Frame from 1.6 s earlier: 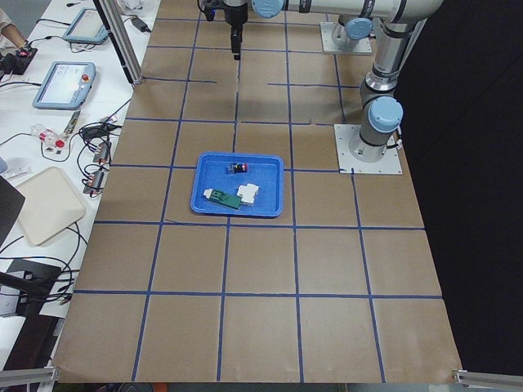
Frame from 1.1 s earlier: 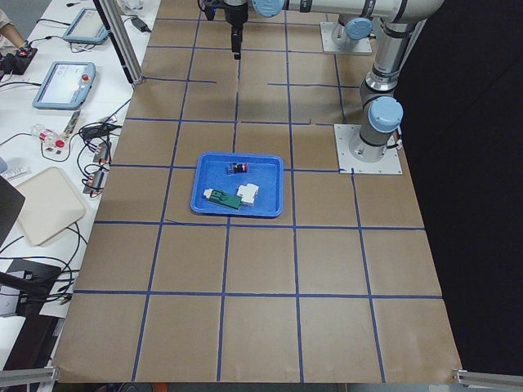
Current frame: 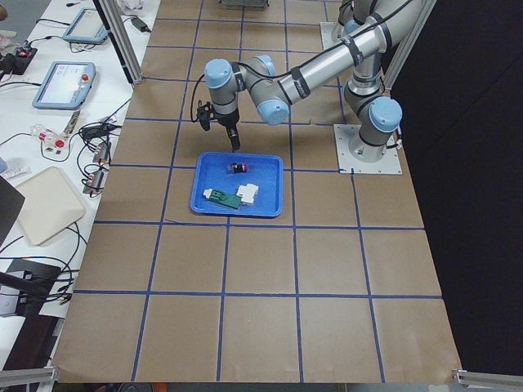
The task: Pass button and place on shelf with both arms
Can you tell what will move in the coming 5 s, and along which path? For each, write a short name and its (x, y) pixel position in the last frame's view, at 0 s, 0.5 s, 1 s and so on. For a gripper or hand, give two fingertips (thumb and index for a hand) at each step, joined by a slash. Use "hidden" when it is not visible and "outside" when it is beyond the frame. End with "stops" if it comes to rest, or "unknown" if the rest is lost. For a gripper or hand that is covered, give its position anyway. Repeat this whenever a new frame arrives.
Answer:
red-capped black push button: (238, 168) (238, 168) (238, 168) (238, 168) (238, 168) (238, 168) (238, 168) (238, 168) (237, 166) (235, 162) (234, 158)
operator's hand: (15, 33)/(17, 36) (19, 37)/(19, 41) (23, 42)/(21, 46) (27, 46)/(24, 51) stops
robot's left gripper: (237, 146)/(232, 129) (244, 170)/(238, 153) (246, 175)/(241, 160) (246, 172)/(244, 165) (241, 164)/(242, 160) (233, 134)/(233, 134) (236, 150)/(236, 149) (241, 169)/(241, 159) (243, 174)/(243, 162) (244, 172)/(244, 166) (239, 164)/(240, 157)

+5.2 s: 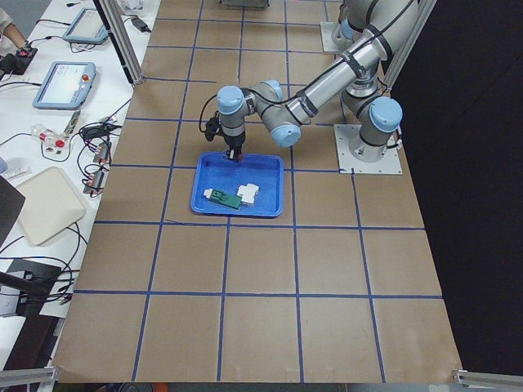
red-capped black push button: (233, 156) (230, 124) (228, 93) (226, 61) (229, 35) (230, 16) (231, 8) (231, 6) stops
robot's left gripper: (235, 158)/(238, 152) (230, 130)/(236, 126) (219, 98)/(227, 97) (222, 64)/(230, 65) (227, 36)/(235, 38) (228, 17)/(235, 19) (229, 8)/(236, 11) (229, 7)/(236, 10) (229, 5)/(237, 7) (227, 2)/(234, 4) (227, 2)/(235, 3)

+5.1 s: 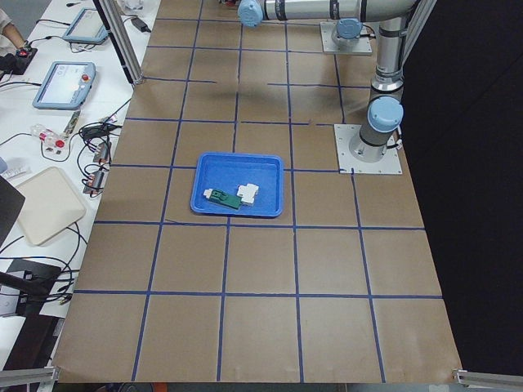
robot's left gripper: (227, 2)/(235, 3) (228, 1)/(235, 3) (228, 2)/(236, 3) (229, 3)/(236, 4) (229, 3)/(236, 5) (227, 2)/(238, 4) outside/(244, 3) (229, 13)/(251, 13) (231, 43)/(251, 37) (241, 63)/(254, 49) (251, 69)/(254, 54)

